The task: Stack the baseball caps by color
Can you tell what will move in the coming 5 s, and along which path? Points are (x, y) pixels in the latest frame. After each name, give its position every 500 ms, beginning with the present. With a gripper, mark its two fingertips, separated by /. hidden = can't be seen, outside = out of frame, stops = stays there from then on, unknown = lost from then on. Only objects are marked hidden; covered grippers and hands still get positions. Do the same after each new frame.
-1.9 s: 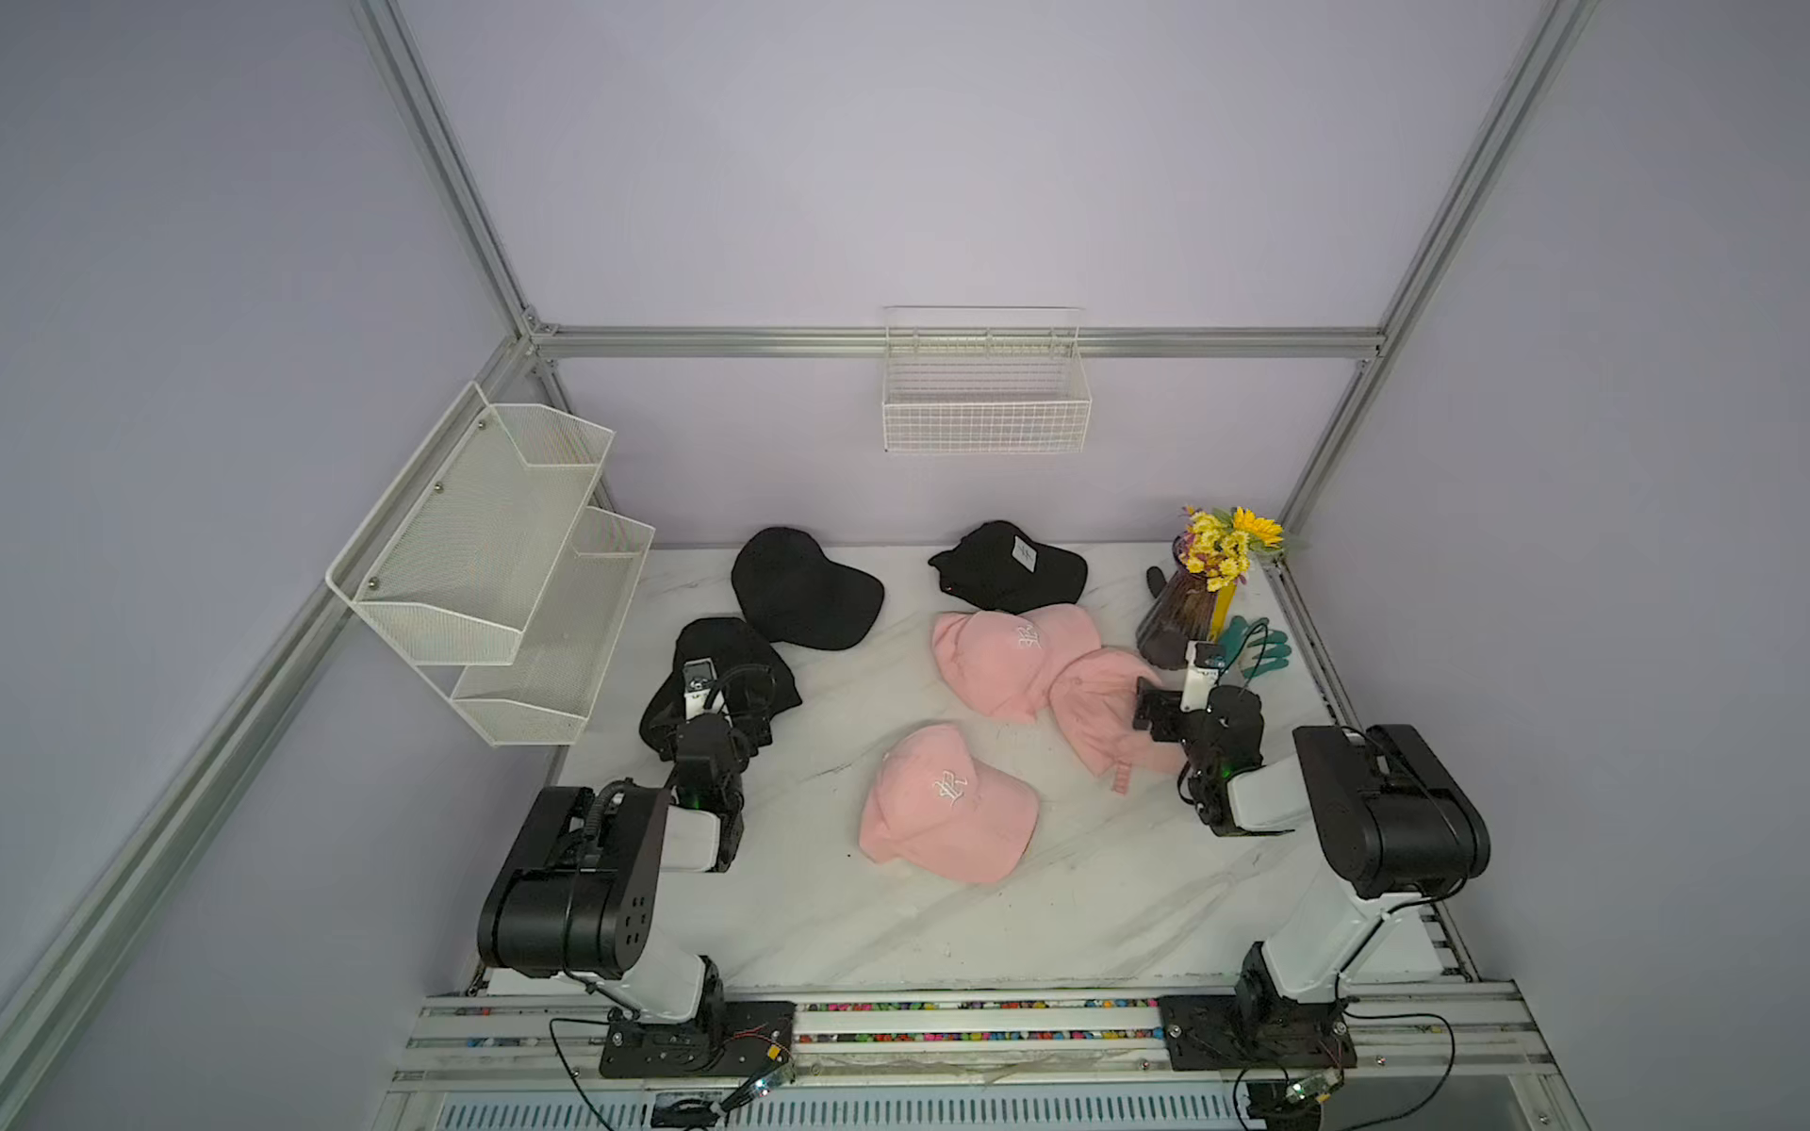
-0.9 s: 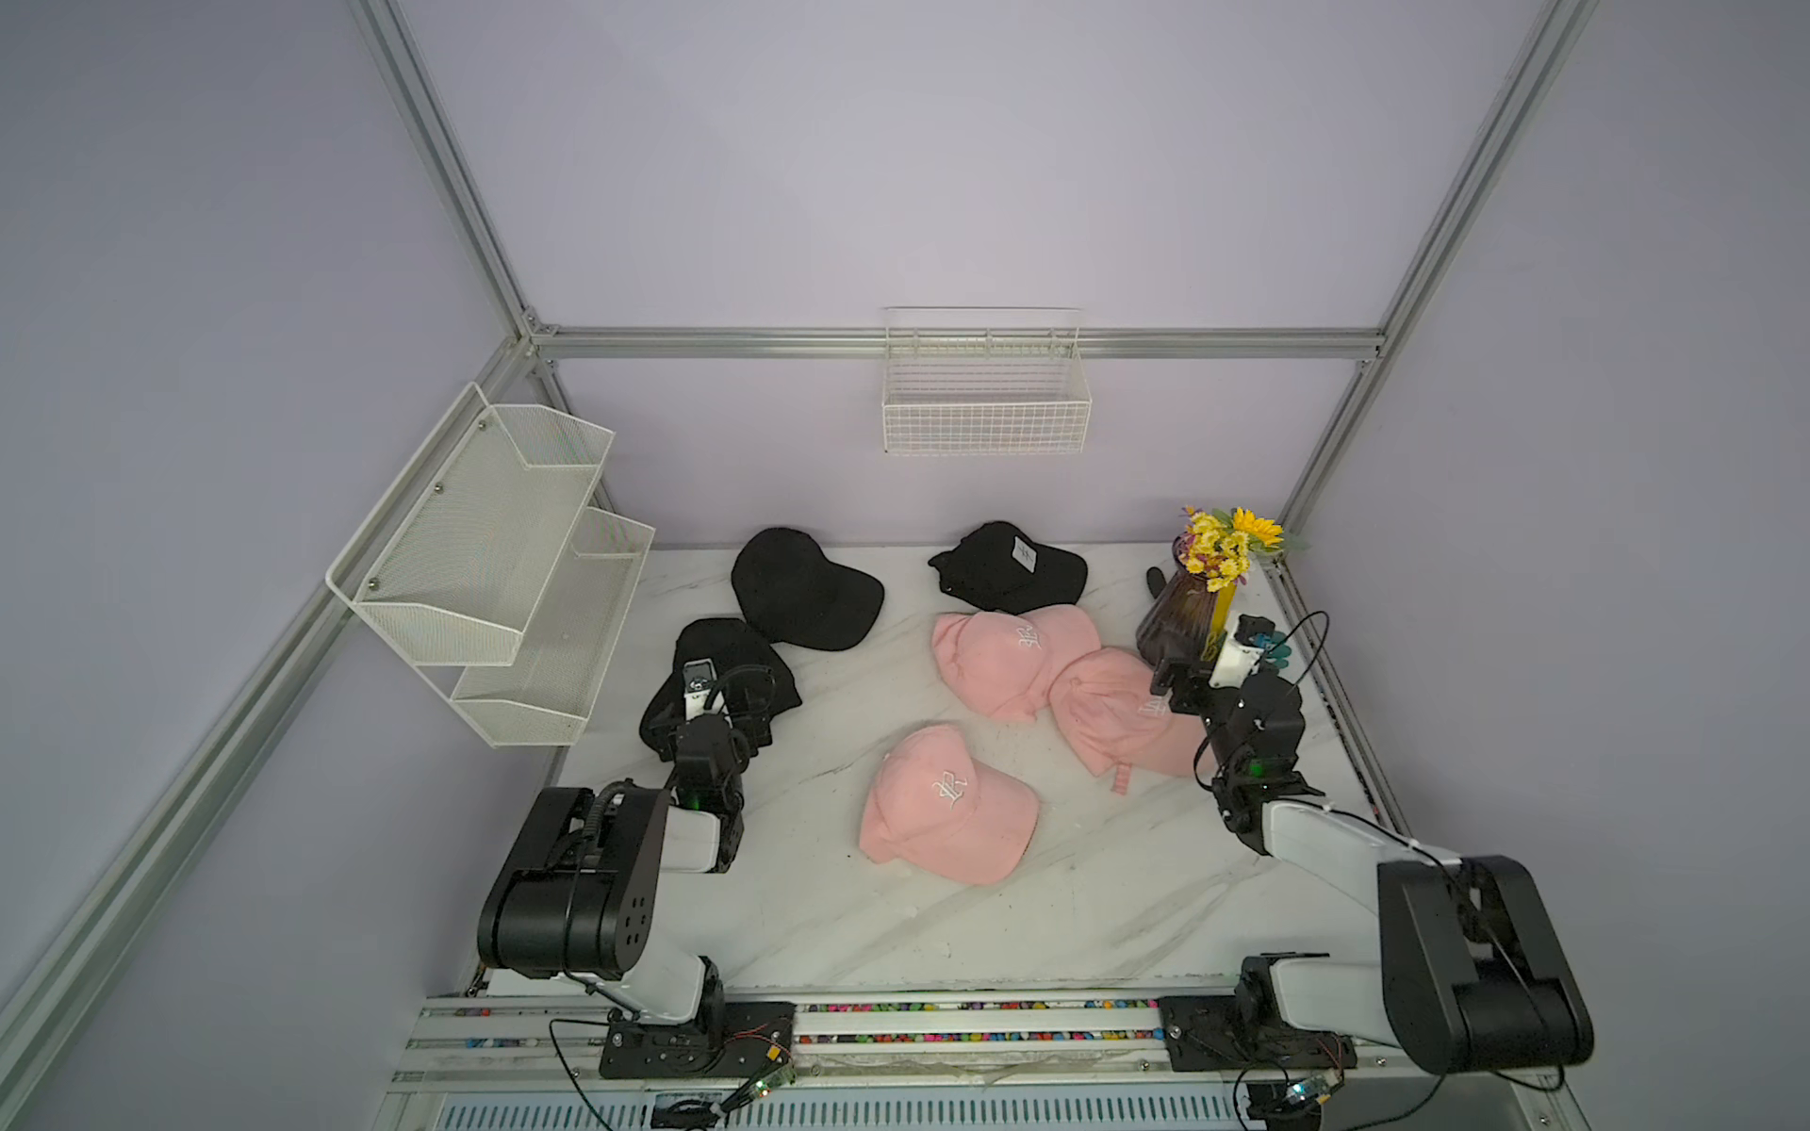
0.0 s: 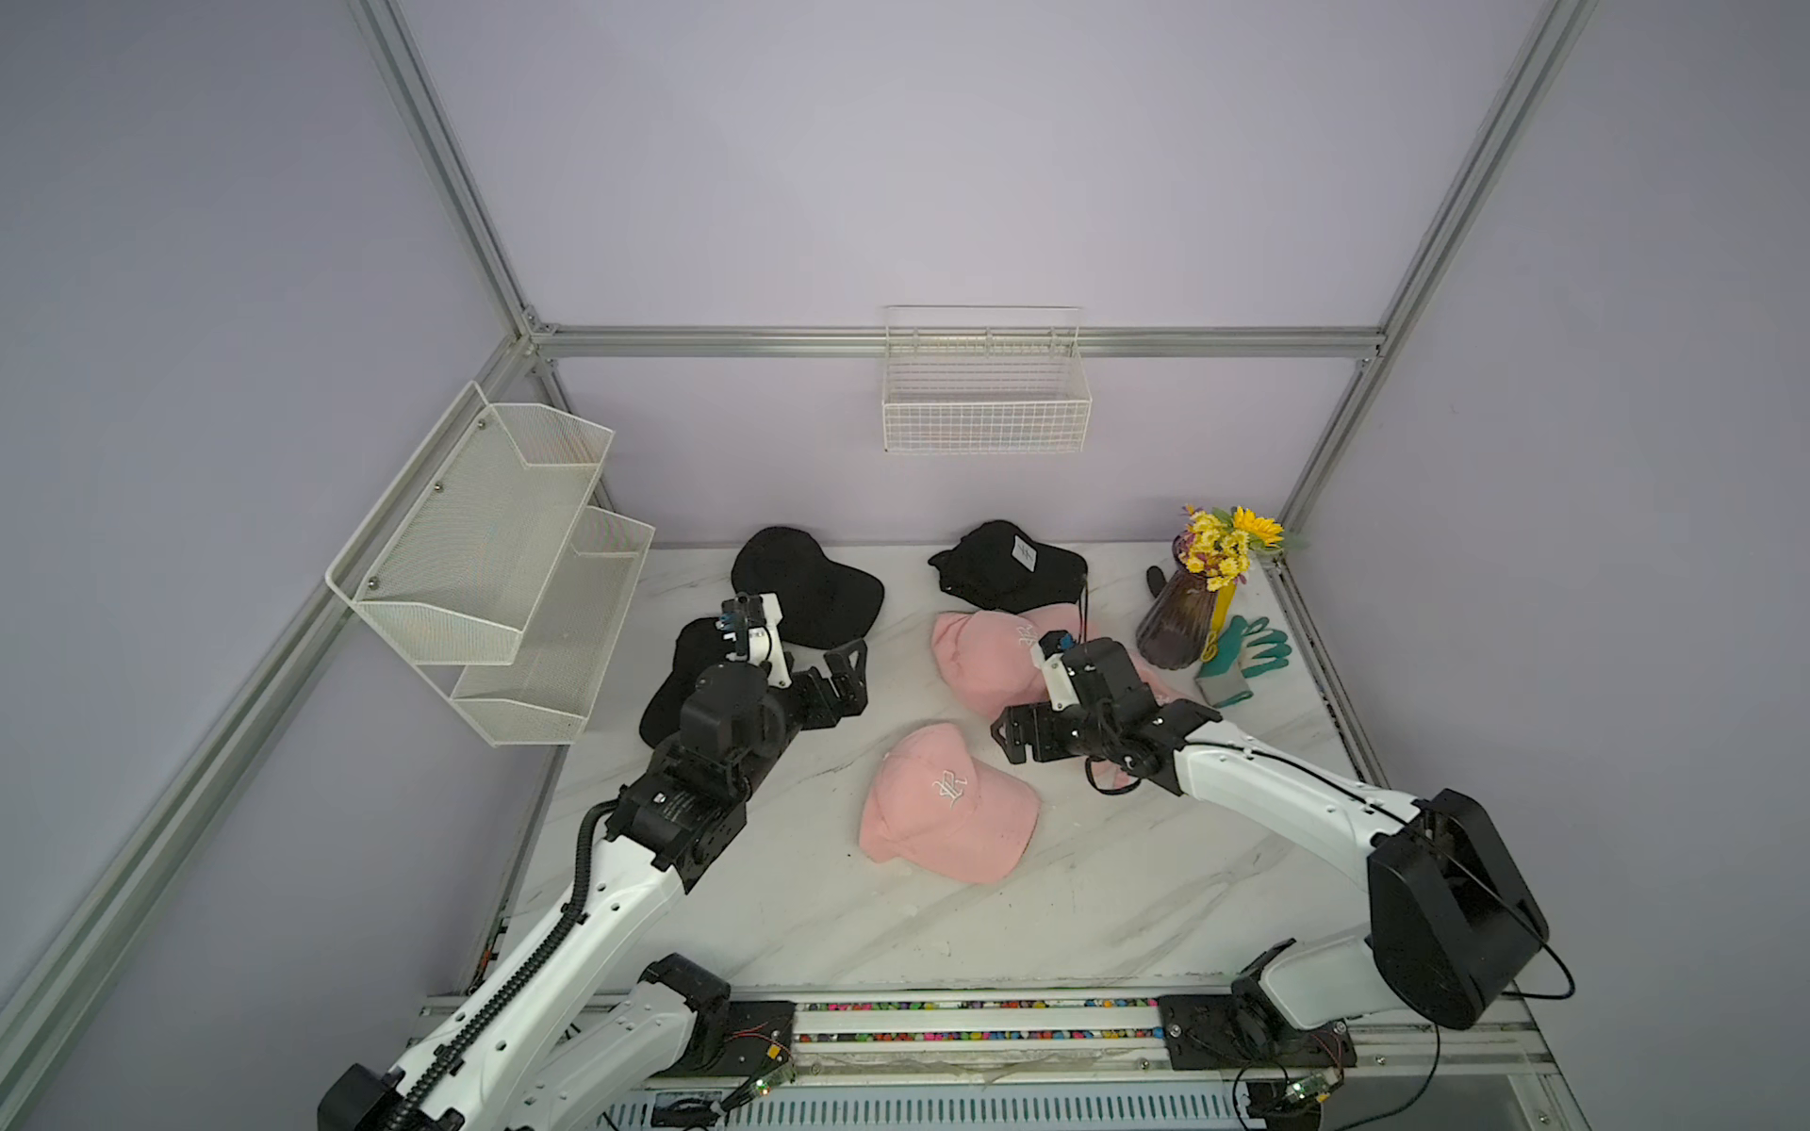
robot's left gripper: (794, 656)/(864, 646) (845, 817)/(907, 799) (881, 813)/(902, 809) (880, 784)/(885, 784) (888, 744)/(892, 744) (845, 726)/(872, 724) (834, 822)/(836, 821) (869, 794)/(871, 793) (855, 791)/(861, 790) (898, 669)/(926, 659) (1029, 681)/(1063, 663)
robot's right gripper: (992, 732)/(1050, 723) (982, 772)/(1037, 769) (994, 793)/(1048, 798) (1032, 826)/(1048, 831) (997, 867)/(1035, 879) (1034, 806)/(1063, 814) (1031, 811)/(1034, 812) (1019, 851)/(1022, 851) (1036, 815)/(1042, 816) (1127, 695)/(1159, 711) (1167, 703)/(1201, 733)

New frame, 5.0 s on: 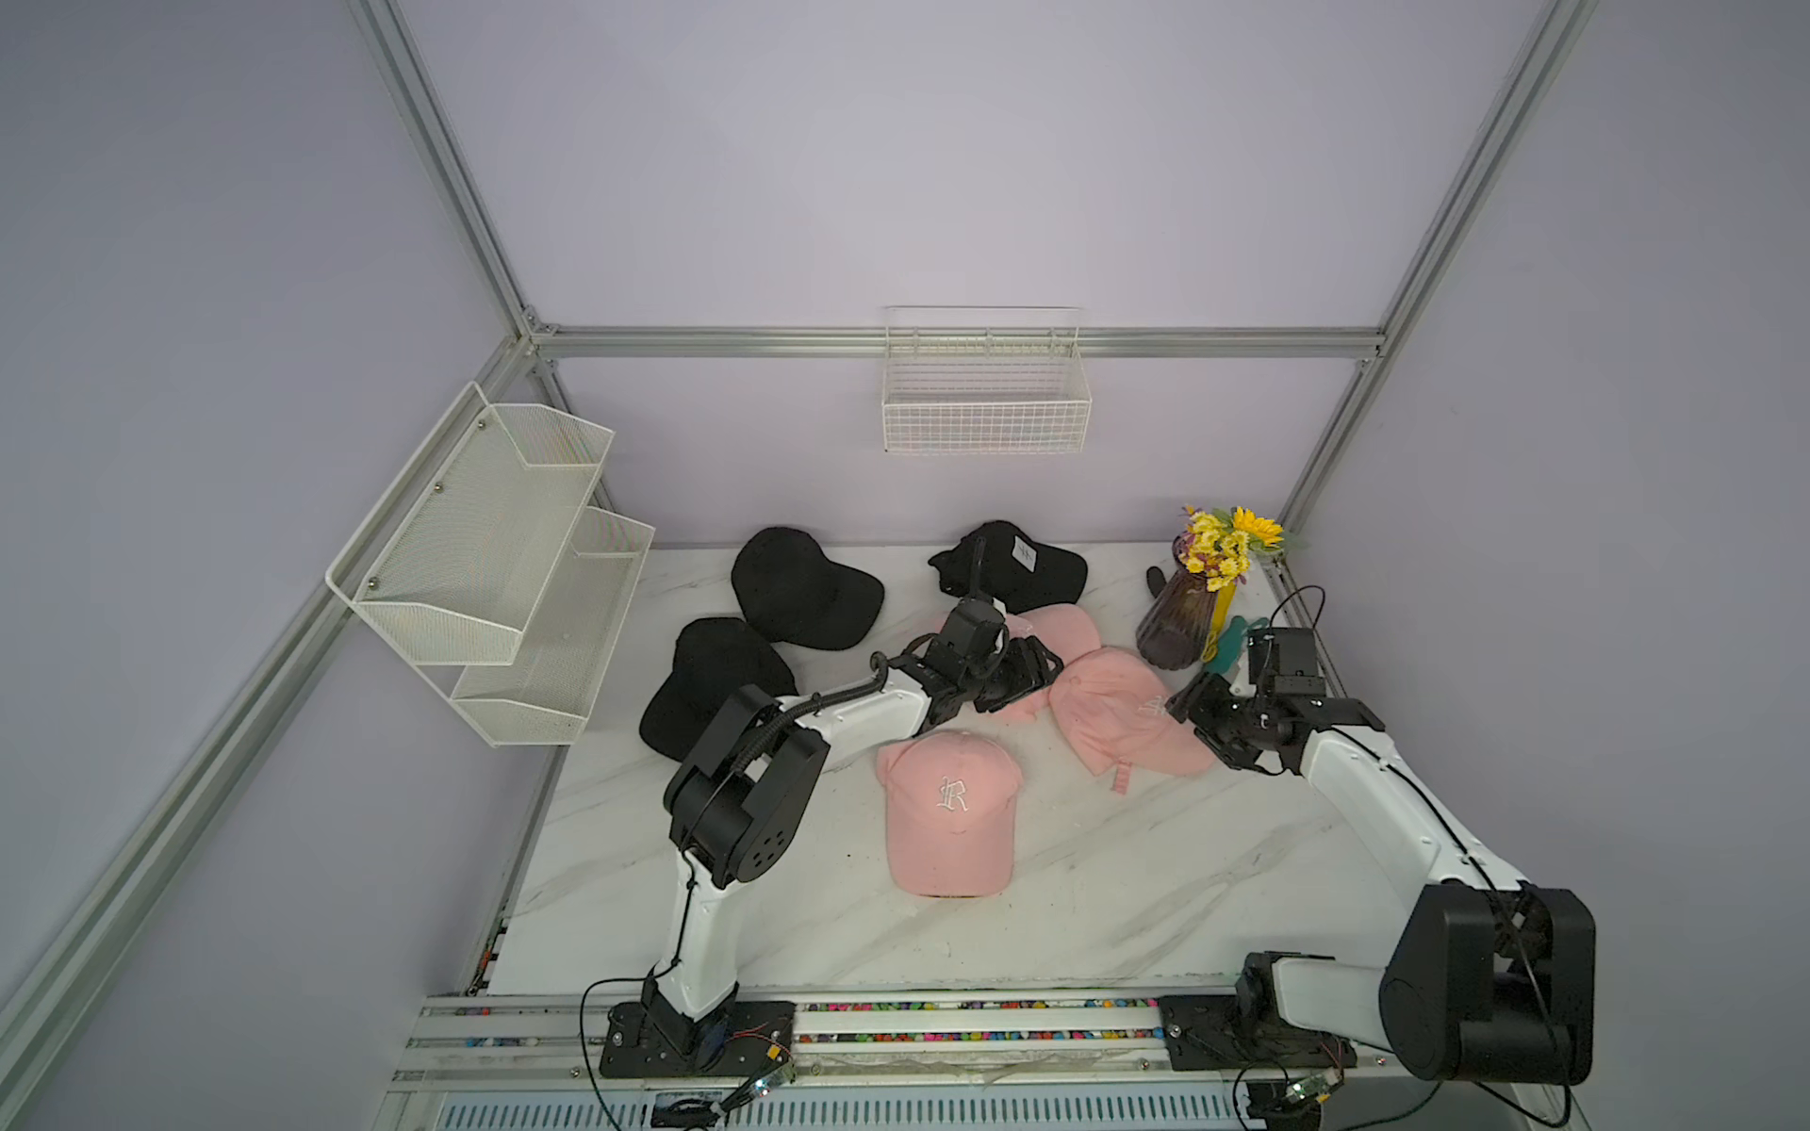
pink baseball cap: (1134, 715) (1134, 715) (1093, 692) (1052, 668) (1044, 721) (995, 784) (979, 757) (996, 698) (1024, 655) (1041, 640) (1051, 651)
robot's left gripper: (1029, 681)/(1063, 663) (1055, 708)/(1082, 693) (1084, 702)/(1085, 701) (1087, 632)/(1088, 631) (1062, 649)/(1063, 649) (1043, 768)/(1044, 769) (1016, 742)/(1017, 744) (1016, 642)/(1018, 643) (1036, 577)/(1037, 579) (1034, 553)/(1035, 555) (1004, 573)/(1005, 574)
robot's right gripper: (1167, 703)/(1201, 733) (1162, 702)/(1196, 735) (1165, 698)/(1198, 731) (1166, 669)/(1199, 700) (1133, 631)/(1155, 651) (1063, 665)/(1079, 677) (1055, 717)/(1065, 722) (1077, 730)/(1086, 770) (1082, 683)/(1059, 726) (1100, 655)/(1074, 680) (1105, 676)/(1102, 678)

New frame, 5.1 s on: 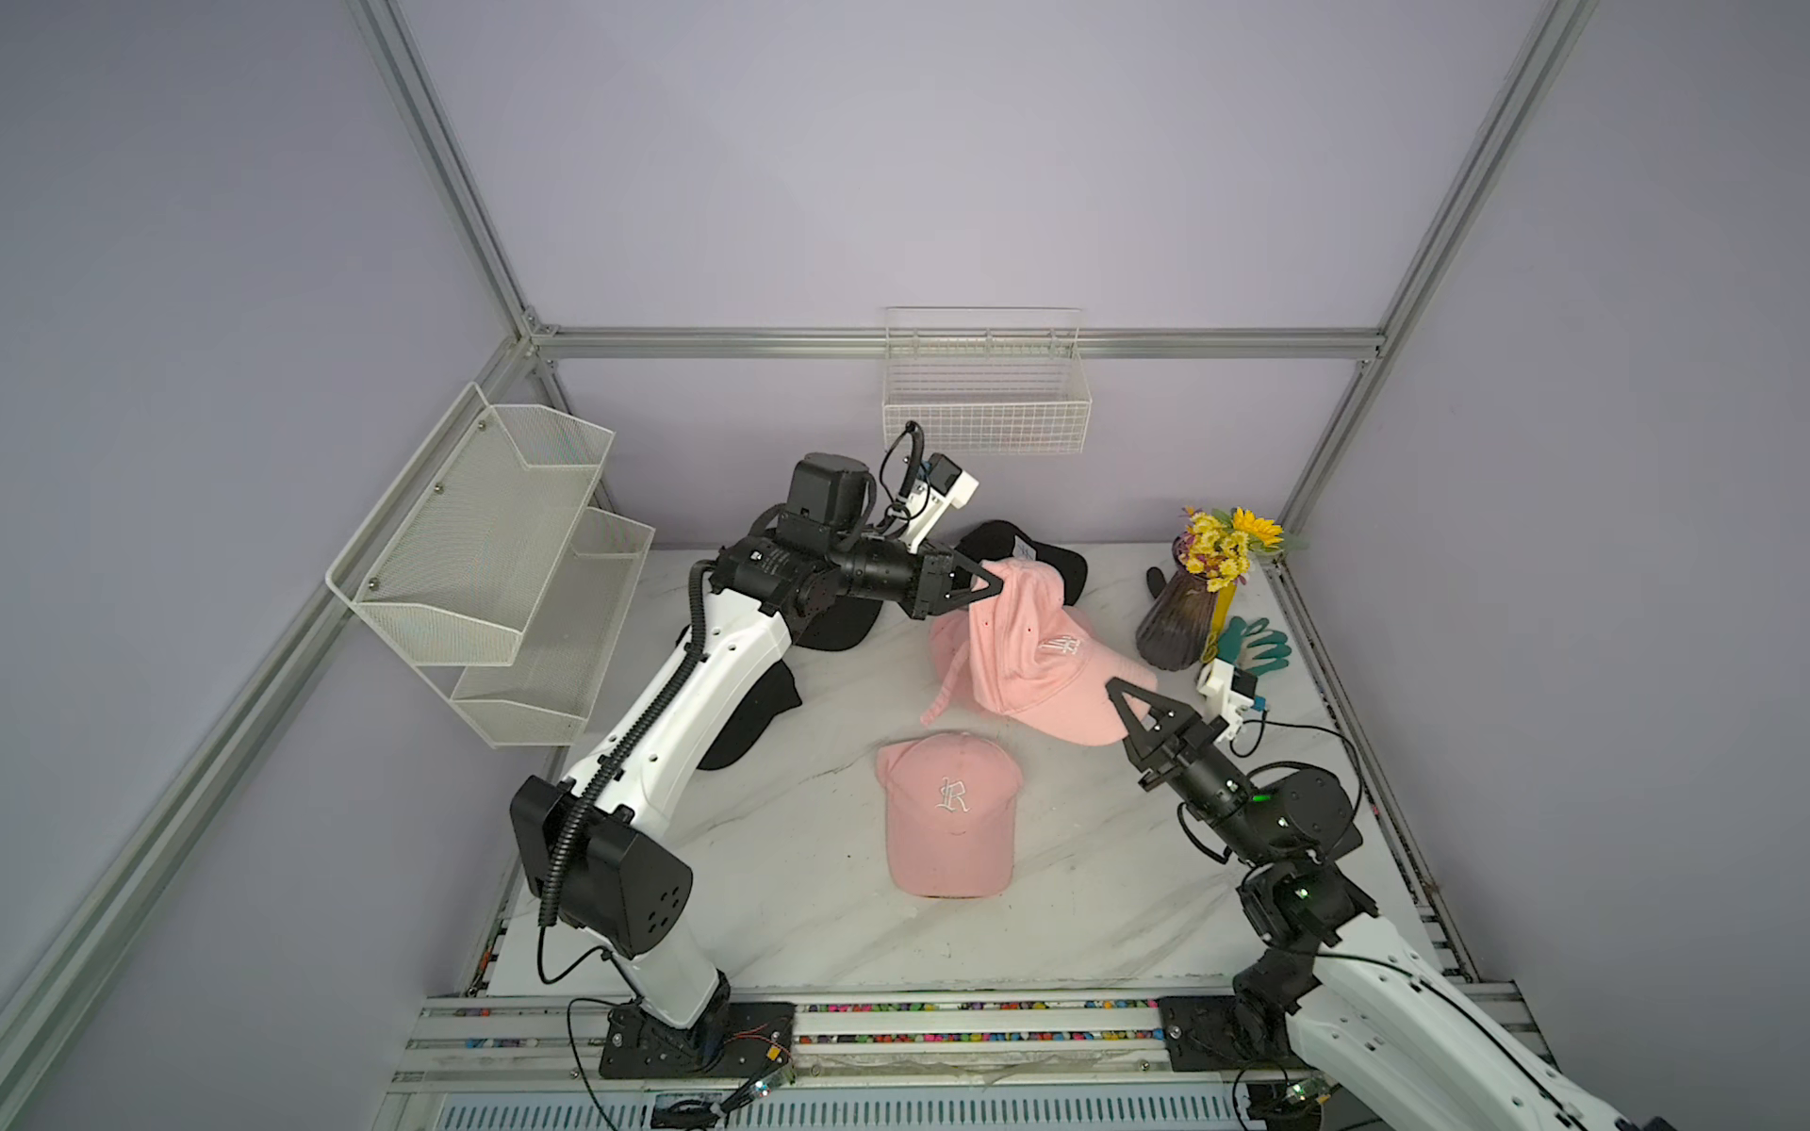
pink baseball cap: (950, 811) (944, 817) (937, 823) (929, 830) (908, 823) (908, 823) (908, 823) (908, 823) (908, 823) (911, 823) (888, 826)
pink baseball cap: (1052, 656) (1036, 699) (1012, 745) (989, 791) (968, 805) (970, 803) (970, 803) (970, 802) (972, 800) (984, 795) (945, 809)
robot's left gripper: (999, 582)/(1000, 582) (972, 655)/(973, 656) (947, 687)/(949, 688) (940, 688)/(945, 691) (931, 673)/(955, 683) (861, 658)/(926, 648) (836, 750)/(884, 709) (904, 732)/(941, 718) (920, 755)/(933, 753) (920, 757)/(923, 757) (896, 753)/(899, 753)
robot's right gripper: (1108, 684)/(1106, 687) (1018, 765)/(1019, 768) (991, 814)/(995, 816) (992, 853)/(997, 855) (958, 849)/(1016, 887) (953, 849)/(1019, 884) (938, 814)/(1007, 821) (1000, 705)/(1062, 721) (1002, 743)/(1020, 750) (1015, 735)/(1018, 737) (986, 764)/(989, 766)

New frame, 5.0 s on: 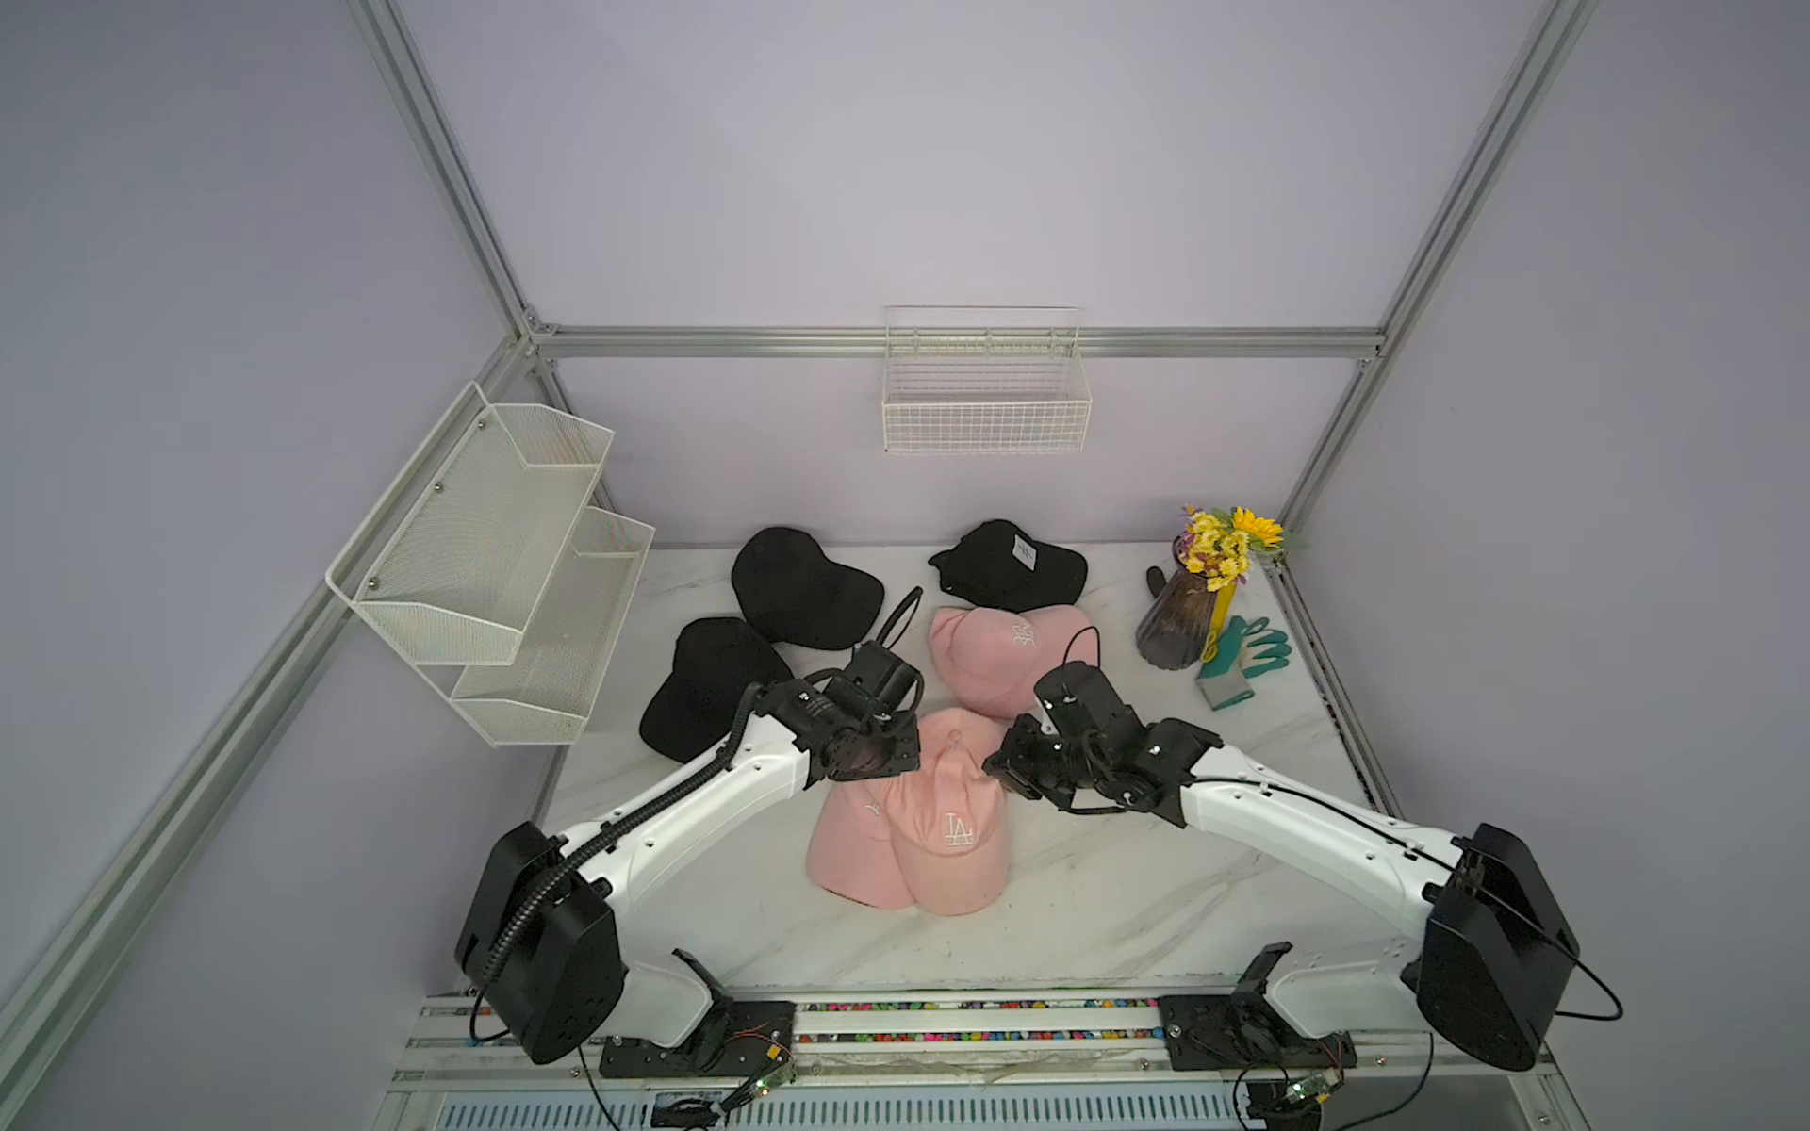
pink baseball cap: (945, 809) (905, 803) (897, 808) stops
robot's left gripper: (896, 753)/(899, 753) (868, 720)/(871, 720) (865, 741)/(867, 741) (847, 734)/(857, 733) (811, 752)/(862, 746) (814, 714)/(864, 702) (918, 613)/(956, 594) (941, 645)/(973, 621) (933, 662)/(961, 641) (939, 632)/(957, 608) (933, 655)/(955, 627)
robot's right gripper: (986, 764)/(989, 766) (960, 779)/(962, 782) (944, 806)/(946, 809) (934, 793)/(947, 810) (938, 778)/(1003, 810) (938, 737)/(998, 752) (1026, 638)/(1079, 668) (1046, 660)/(1097, 695) stops

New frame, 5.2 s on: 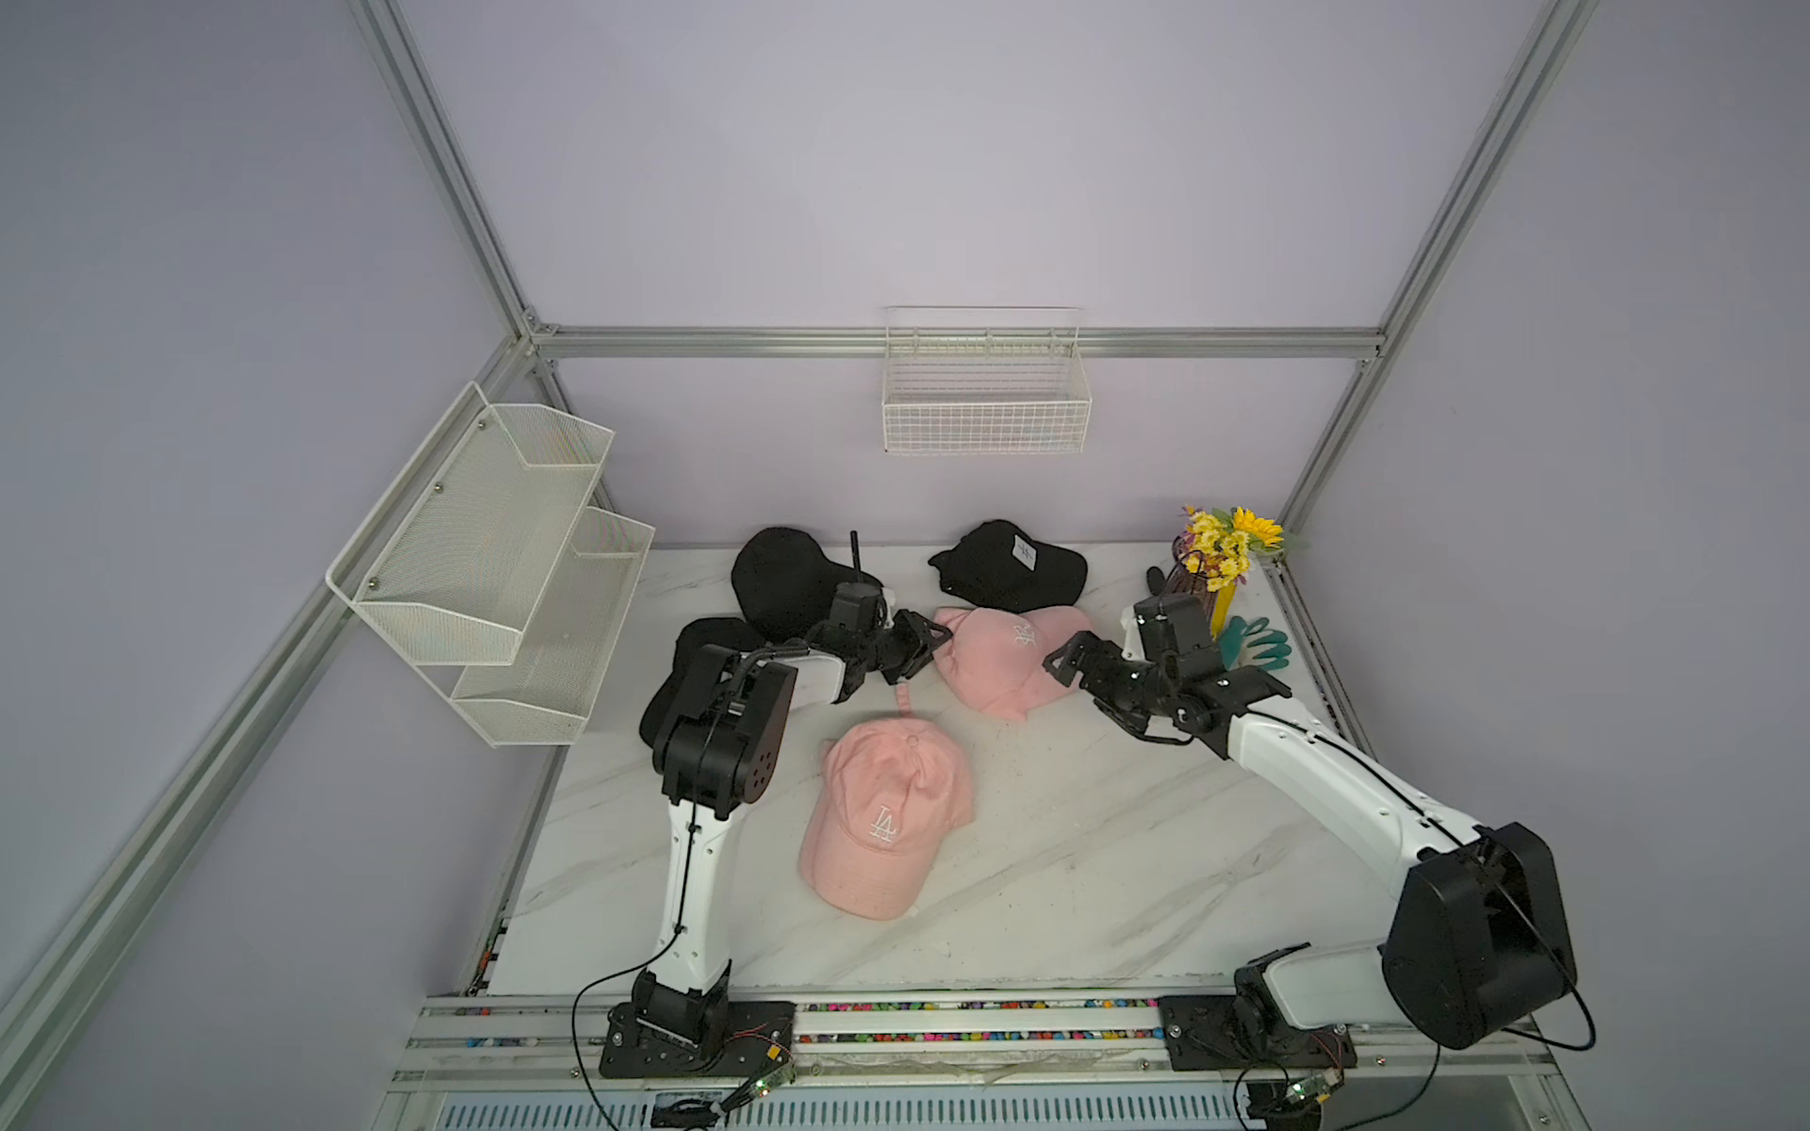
pink baseball cap: (1010, 659) (1023, 663) (1038, 683) (1037, 693) (1029, 673) (1022, 662) (1021, 658) (1013, 647) (1033, 640) (1054, 631) (1043, 608)
robot's left gripper: (940, 648)/(952, 632) (962, 628)/(963, 626) (1021, 639)/(1022, 639) (1033, 619)/(1034, 620) (1042, 609)/(1044, 610) (1044, 612)/(1046, 612) (1047, 598)/(1048, 599) (1052, 603)/(1053, 603) (1010, 562)/(1054, 575) (941, 623)/(985, 650) (968, 638)/(996, 655)
robot's right gripper: (1047, 661)/(1095, 698) (1053, 662)/(1107, 690) (1042, 656)/(1096, 667) (1031, 673)/(1078, 683) (1024, 657)/(1060, 664) (1023, 652)/(1066, 655) (1004, 648)/(1053, 647) (1020, 640)/(1027, 640) (1067, 642)/(1074, 647) (1099, 614)/(1103, 623) (1102, 597)/(1104, 607)

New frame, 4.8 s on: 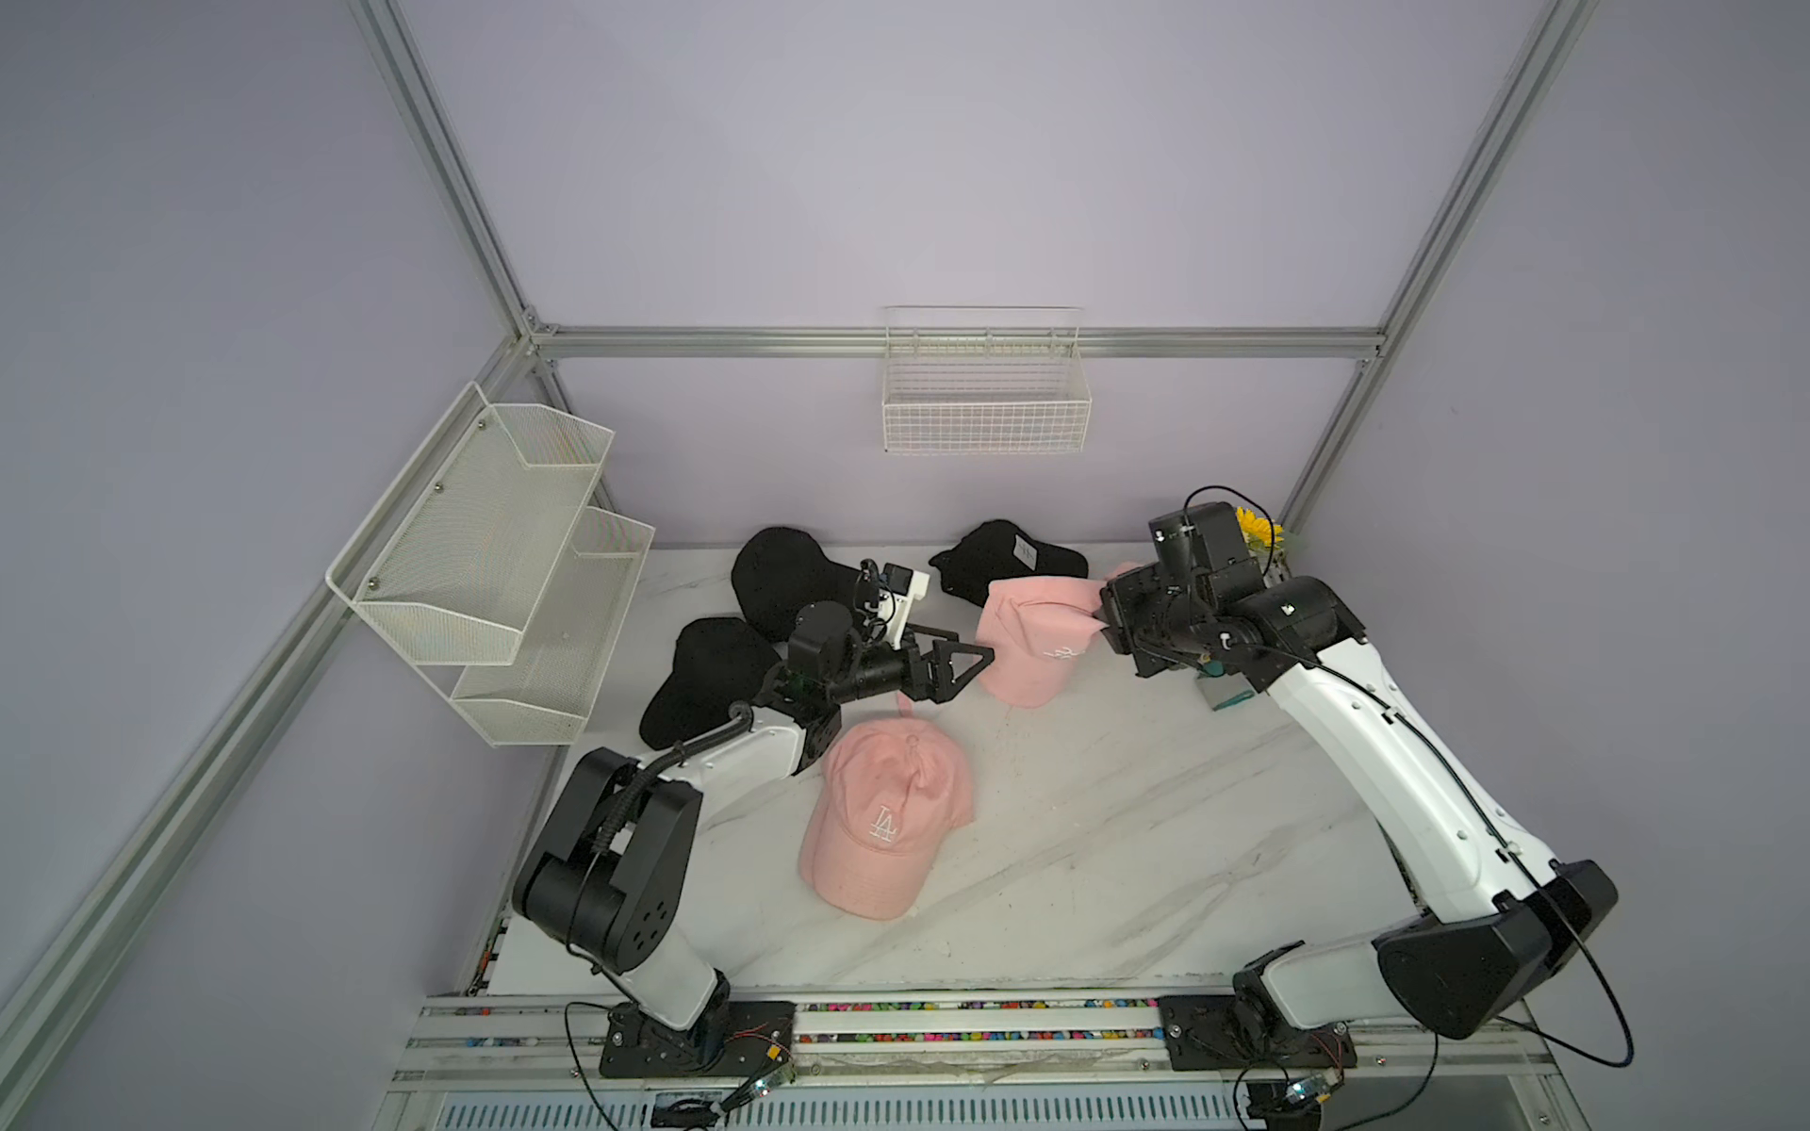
pink baseball cap: (1046, 631) (1038, 574) (1041, 560) (1034, 573) (969, 615) (887, 674) (871, 761) (878, 774) (894, 798) (890, 807) (888, 814)
robot's left gripper: (960, 638)/(993, 655) (977, 642)/(1001, 657) (1022, 602)/(1029, 608) (1004, 609)/(1005, 609) (931, 669)/(932, 667) (864, 736)/(865, 733) (844, 794)/(844, 791) (847, 804)/(846, 801) (857, 829)/(857, 826) (816, 894)/(834, 830) (790, 812)/(851, 769)
robot's right gripper: (1097, 613)/(1100, 623) (1101, 566)/(1101, 576) (1109, 554)/(1108, 565) (1116, 524)/(1139, 583) (1112, 537)/(1149, 593) (1107, 546)/(1146, 605) (1106, 555)/(1143, 614) (1102, 556)/(1138, 616) (1100, 558)/(1136, 618) (1100, 554)/(1136, 614) (958, 703)/(1023, 716)

